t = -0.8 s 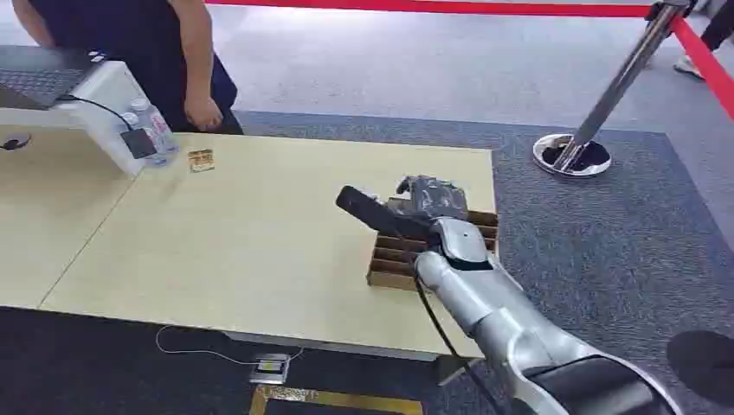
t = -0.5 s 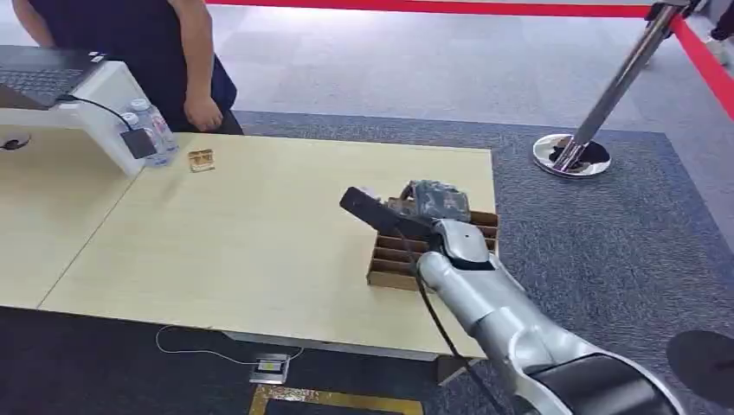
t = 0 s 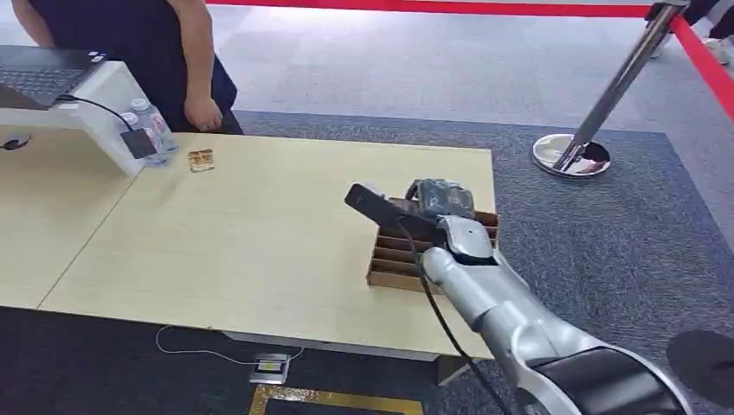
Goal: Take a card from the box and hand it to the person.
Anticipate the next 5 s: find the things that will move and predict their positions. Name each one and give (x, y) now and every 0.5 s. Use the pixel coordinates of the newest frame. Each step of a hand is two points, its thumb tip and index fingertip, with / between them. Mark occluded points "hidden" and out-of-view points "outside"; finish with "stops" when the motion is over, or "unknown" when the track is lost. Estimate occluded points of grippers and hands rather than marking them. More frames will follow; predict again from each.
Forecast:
brown wooden divided box: (434, 246) (434, 246) (434, 246) (434, 246) (429, 249) (422, 251) (414, 251) stops
small card: (404, 209) (404, 209) (404, 209) (406, 208) (409, 207) (406, 203) (397, 197) (389, 181) (379, 150) (359, 107) (341, 68)
robot hand: (406, 210)/(407, 201) (403, 206)/(405, 191) (406, 208)/(407, 196) (410, 209)/(411, 199) (413, 209)/(414, 201) (408, 205)/(410, 197) (399, 198)/(400, 190) (390, 182)/(391, 174) (383, 153)/(383, 145) (367, 111)/(367, 101) (352, 74)/(352, 62)
person's hand: (220, 119)/(213, 128) (220, 119)/(213, 128) (219, 119)/(213, 128) (219, 119)/(212, 128) (219, 119)/(212, 128) (219, 119)/(212, 128) (219, 119)/(212, 128) (220, 118)/(213, 128) (222, 116)/(215, 126) (279, 91)/(272, 103) (336, 63)/(330, 77)

